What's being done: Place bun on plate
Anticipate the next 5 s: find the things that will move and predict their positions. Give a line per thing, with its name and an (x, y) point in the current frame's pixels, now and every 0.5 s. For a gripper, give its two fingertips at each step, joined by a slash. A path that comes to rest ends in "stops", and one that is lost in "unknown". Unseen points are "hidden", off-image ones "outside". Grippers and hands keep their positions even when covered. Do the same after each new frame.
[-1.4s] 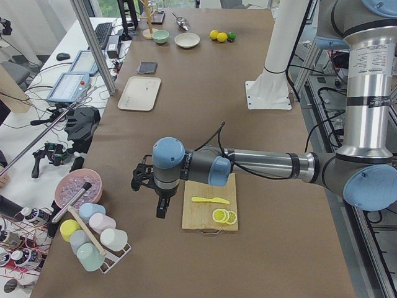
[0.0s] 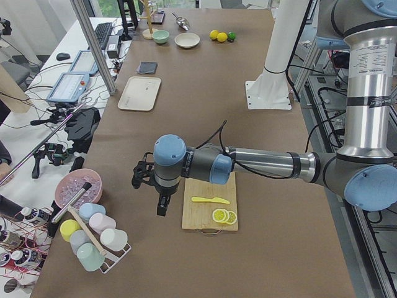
robot's left gripper: (163, 212)/(169, 189) (164, 213)/(170, 190) (164, 213)/(170, 191) (165, 214)/(171, 191) (166, 214)/(172, 192) (166, 213)/(172, 191) (166, 213)/(172, 191) (166, 212)/(172, 190) (168, 214)/(174, 191) (168, 213)/(174, 191) (166, 202)/(173, 180)
robot's right gripper: (198, 5)/(199, 0) (198, 5)/(198, 0) (197, 5)/(197, 0) (196, 8)/(196, 3) (193, 16)/(193, 12) (190, 28)/(190, 23) (191, 34)/(192, 29) (192, 36)/(193, 32) (192, 36)/(192, 35) (189, 33)/(189, 32) (187, 29)/(187, 29)

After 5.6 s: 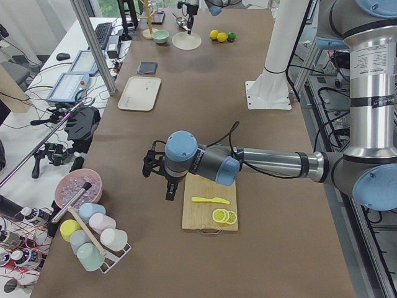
cream round plate: (187, 41) (190, 57) (193, 73) (196, 89) (194, 91) stops
pale bun: hidden hidden hidden (203, 171) (203, 171) (203, 171) (203, 171) (203, 171) (201, 168) (196, 160) (191, 152)
robot's left gripper: (170, 193)/(175, 171) (167, 177)/(173, 158) (169, 174)/(173, 156) (174, 172)/(178, 155) (178, 171)/(181, 155) (186, 174)/(189, 157) (196, 176)/(198, 160) (200, 177)/(202, 163) (200, 174)/(201, 168) (199, 172)/(200, 168) (193, 160)/(194, 156)
robot's right gripper: (189, 37)/(189, 37) (193, 57)/(193, 57) (199, 70)/(199, 70) (200, 80)/(200, 80) (197, 83)/(197, 82) (193, 82)/(196, 78) (186, 74)/(191, 69) (184, 69)/(189, 65) (182, 65)/(187, 61) (179, 54)/(183, 50) (181, 41)/(183, 36)

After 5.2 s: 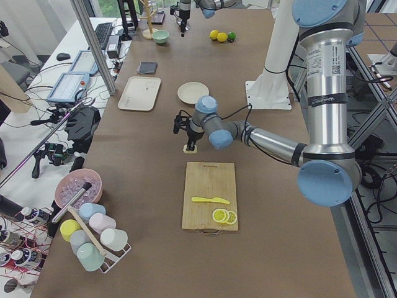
pale bun: (190, 149) (187, 118) (188, 96) (195, 91) (197, 94) (197, 94) (197, 94) hidden hidden hidden (197, 94)
robot's left gripper: (188, 151)/(189, 146) (179, 115)/(180, 111) (187, 95)/(187, 91) (193, 90)/(193, 87) (194, 94)/(194, 90) (196, 95)/(196, 91) (192, 93)/(193, 83) (175, 98)/(177, 87) (159, 117)/(161, 104) (146, 148)/(152, 133) (162, 193)/(169, 174)
robot's right gripper: (183, 37)/(184, 32) (189, 27)/(189, 22) (195, 18)/(196, 13) (198, 12)/(199, 7) stops

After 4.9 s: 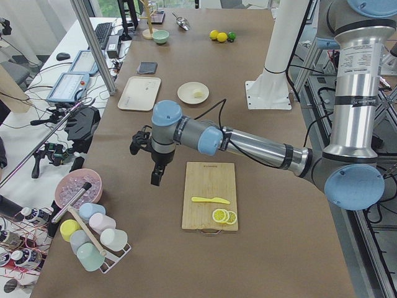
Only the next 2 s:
robot's left gripper: (156, 184)/(164, 166) (176, 208)/(181, 187) (176, 212)/(181, 189) stops

